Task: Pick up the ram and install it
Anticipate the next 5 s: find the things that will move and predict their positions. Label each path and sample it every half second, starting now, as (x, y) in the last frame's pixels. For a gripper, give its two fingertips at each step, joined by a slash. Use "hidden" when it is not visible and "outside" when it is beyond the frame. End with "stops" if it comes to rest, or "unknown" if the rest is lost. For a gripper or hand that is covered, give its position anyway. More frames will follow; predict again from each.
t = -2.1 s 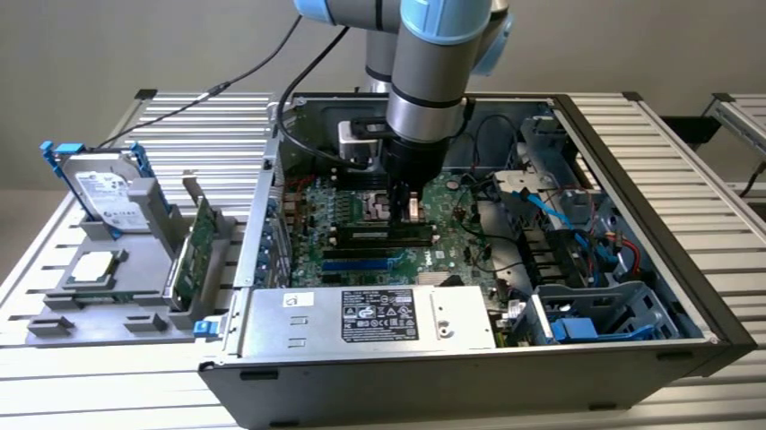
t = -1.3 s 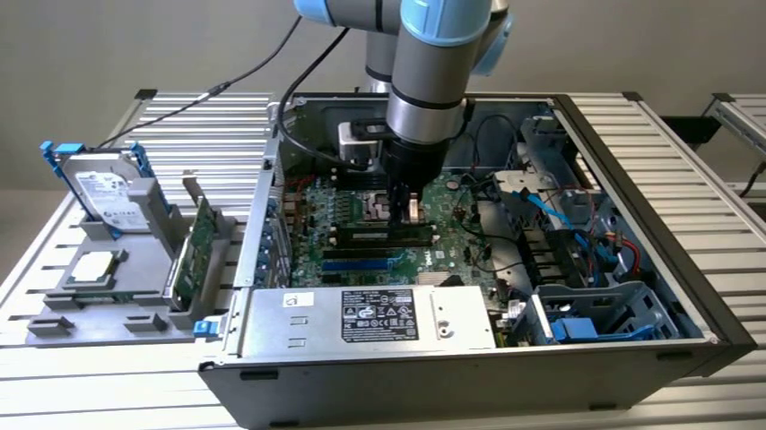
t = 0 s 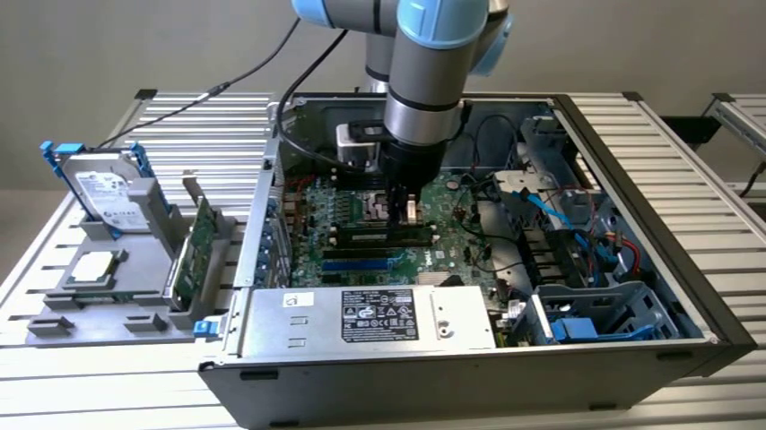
gripper: (393, 235)/(393, 237) (391, 231)/(393, 240) (391, 227)/(394, 242) (390, 223)/(393, 239) (388, 218)/(391, 234) (388, 215)/(391, 231) (388, 219)/(390, 227) stops

